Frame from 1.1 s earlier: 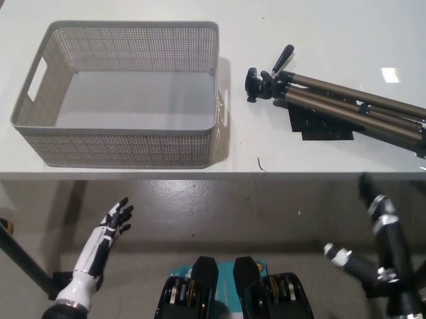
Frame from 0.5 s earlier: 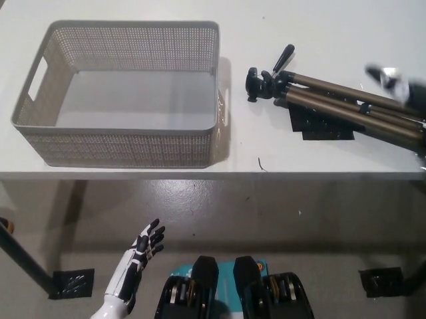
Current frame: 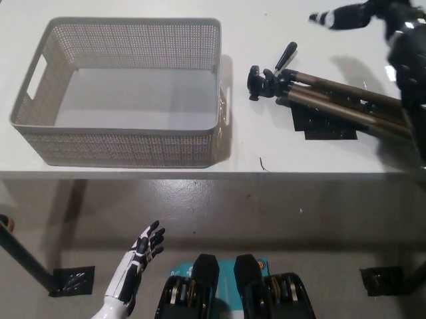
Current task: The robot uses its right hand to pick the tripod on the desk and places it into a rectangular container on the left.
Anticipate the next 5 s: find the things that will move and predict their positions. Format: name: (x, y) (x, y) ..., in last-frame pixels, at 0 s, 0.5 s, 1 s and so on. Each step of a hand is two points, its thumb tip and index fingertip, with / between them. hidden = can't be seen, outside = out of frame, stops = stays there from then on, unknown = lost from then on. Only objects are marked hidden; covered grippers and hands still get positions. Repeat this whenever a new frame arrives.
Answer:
folded bronze and black tripod: (358, 112) (358, 112) (358, 112) (361, 113) (364, 96) (365, 41) hidden (224, 3) (200, 38) (175, 72) (158, 91)
left robot hand: (146, 238)/(158, 221) (143, 239)/(156, 221) (141, 239)/(157, 220) (143, 240)/(158, 221) (144, 241)/(158, 222) (145, 243)/(159, 223) (147, 245)/(160, 226) (151, 249)/(163, 229) (153, 250)/(166, 232) (159, 253)/(171, 233) (164, 254)/(176, 234)
right robot hand: (310, 17)/(363, 0) (311, 97)/(306, 40) (332, 128)/(329, 81) (333, 130)/(335, 90) (327, 106)/(338, 75) (325, 50)/(334, 13) outside outside (160, 61)/(136, 24) (138, 97)/(103, 50) (122, 89)/(85, 24)

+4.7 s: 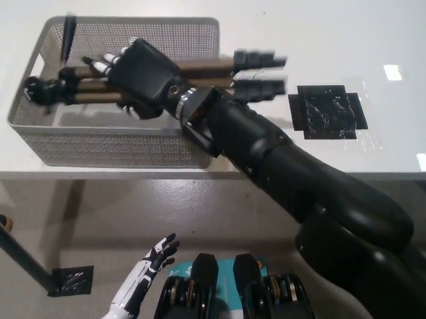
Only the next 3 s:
folded bronze and black tripod: (156, 81) (160, 97) stops
left robot hand: (162, 255)/(174, 234) (165, 254)/(178, 234) (165, 254)/(178, 235) (163, 251)/(176, 232) (161, 234)/(174, 216) (157, 223)/(170, 203) (154, 217)/(167, 197)
right robot hand: (122, 107)/(83, 59) (121, 76)/(87, 0) outside (282, 167)/(338, 105) (281, 251)/(324, 191) (278, 270)/(314, 211) (277, 268)/(310, 209)

